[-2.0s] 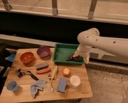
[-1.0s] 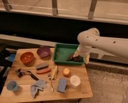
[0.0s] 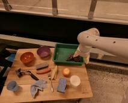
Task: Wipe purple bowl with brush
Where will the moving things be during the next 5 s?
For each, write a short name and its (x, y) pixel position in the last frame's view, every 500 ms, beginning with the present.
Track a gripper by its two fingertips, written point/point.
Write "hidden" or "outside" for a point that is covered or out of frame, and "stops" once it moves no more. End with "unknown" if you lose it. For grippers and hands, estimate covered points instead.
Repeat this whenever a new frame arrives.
robot's right gripper: (76, 56)/(88, 63) (71, 56)/(83, 61) (53, 57)/(67, 59) (50, 58)/(65, 59) (42, 59)/(56, 58) (34, 60)/(49, 58) (32, 61)/(46, 58) (24, 63)/(38, 60) (22, 67)/(35, 64) (22, 68)/(35, 64) (22, 69)/(35, 65)

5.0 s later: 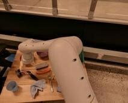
black-handled brush: (27, 74) (27, 74) (27, 74) (26, 74) (24, 74) (24, 74) (28, 71) (36, 71) (43, 65) (47, 57) (48, 55)
robot's right gripper: (22, 69)/(35, 65) (22, 72)/(34, 67) (21, 75)/(33, 70) (23, 76)/(31, 73) (27, 74)/(28, 74) (27, 73)/(28, 73) (31, 71)/(31, 70) (39, 71)/(40, 71) (46, 65)/(47, 65) (51, 58)/(52, 58) (52, 56)/(53, 57)

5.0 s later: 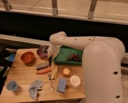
black-handled brush: (48, 55) (47, 54) (48, 52) (47, 52) (46, 54) (46, 54) (48, 54) (46, 51) (44, 53) (45, 53) (44, 52)
robot's right gripper: (52, 56)/(53, 57) (52, 55)/(53, 55) (52, 52)/(53, 52) (52, 52)/(53, 52) (50, 54)/(51, 54) (50, 55)/(50, 54) (52, 54)/(53, 54) (51, 51)/(52, 51) (48, 53)/(48, 53) (51, 53)/(52, 53) (47, 51)/(47, 51)

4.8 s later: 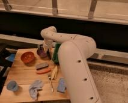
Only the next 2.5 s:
robot's right gripper: (48, 51)/(49, 51) (47, 53)/(47, 53) (51, 52)/(52, 52) (48, 49)/(49, 49) (47, 53)/(48, 53) (50, 51)/(51, 51)

